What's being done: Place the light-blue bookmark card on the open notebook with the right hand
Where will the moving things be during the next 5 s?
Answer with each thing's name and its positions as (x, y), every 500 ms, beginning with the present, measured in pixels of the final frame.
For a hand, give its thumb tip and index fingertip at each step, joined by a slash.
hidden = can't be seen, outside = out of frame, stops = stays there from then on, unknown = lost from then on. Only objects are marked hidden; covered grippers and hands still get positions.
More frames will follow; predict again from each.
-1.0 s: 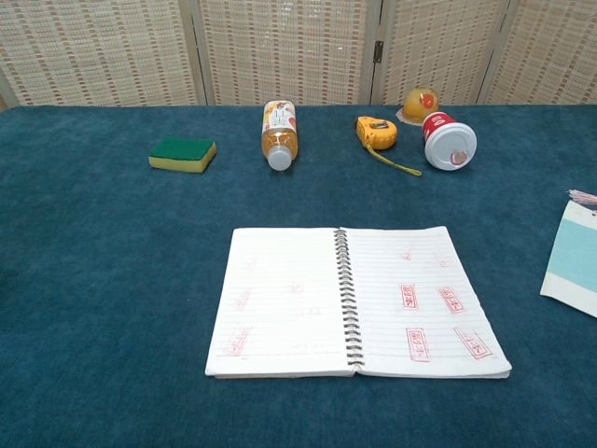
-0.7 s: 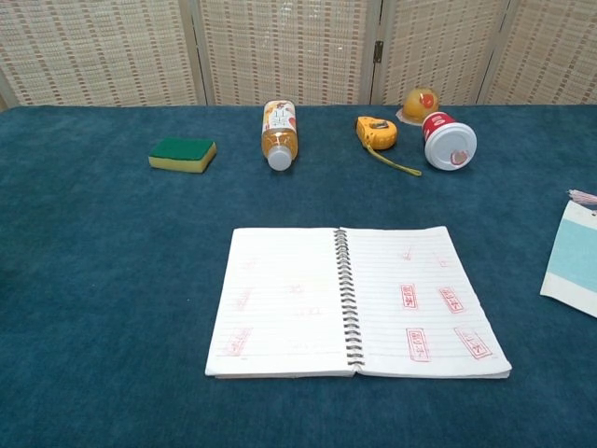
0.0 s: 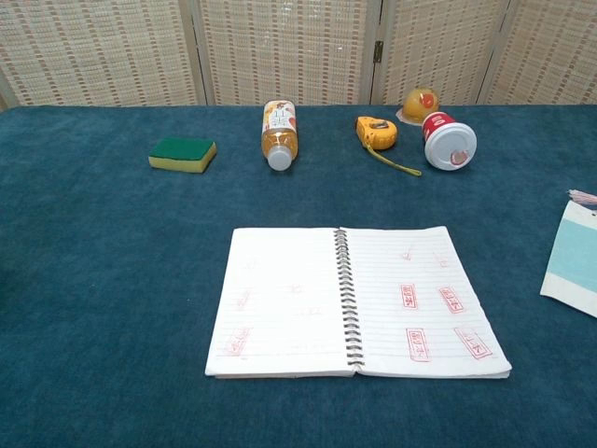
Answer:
light-blue bookmark card with pink tassel: (581, 258) (581, 258) (581, 258) (581, 258) (581, 258) (581, 258) (581, 256) (576, 241) (508, 222) (436, 240) (414, 274)
right robot hand: outside (595, 247)/(591, 210) (595, 271)/(560, 231) (595, 279)/(552, 239) (595, 283)/(548, 243) (595, 282)/(549, 242) (595, 281)/(551, 242) (595, 266)/(549, 227) (534, 238)/(477, 205) (462, 244)/(403, 221) (438, 274)/(380, 257)

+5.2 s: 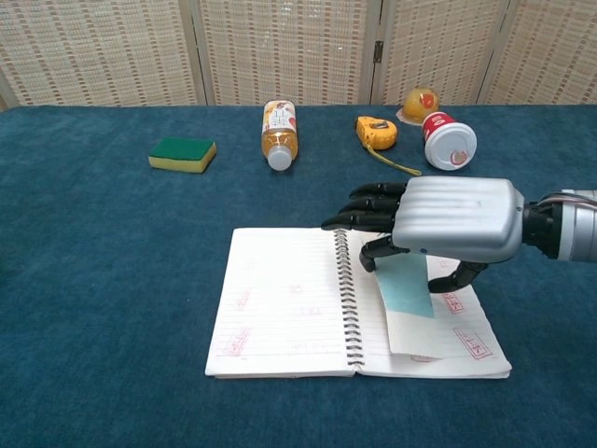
light-blue bookmark card with pink tassel: (405, 287) (401, 295) (403, 295) (401, 295) (395, 294) (395, 294) (395, 294) (395, 294) (394, 297) stops
right robot hand: (429, 287)/(370, 271) (425, 295)/(366, 279) (429, 293)/(365, 276) (435, 289)/(364, 266) (439, 283)/(364, 252) (503, 276)/(430, 256) (528, 327)/(443, 308) (513, 349)/(428, 330) (508, 360)/(426, 343) (501, 357)/(420, 340) (489, 312)/(415, 294)

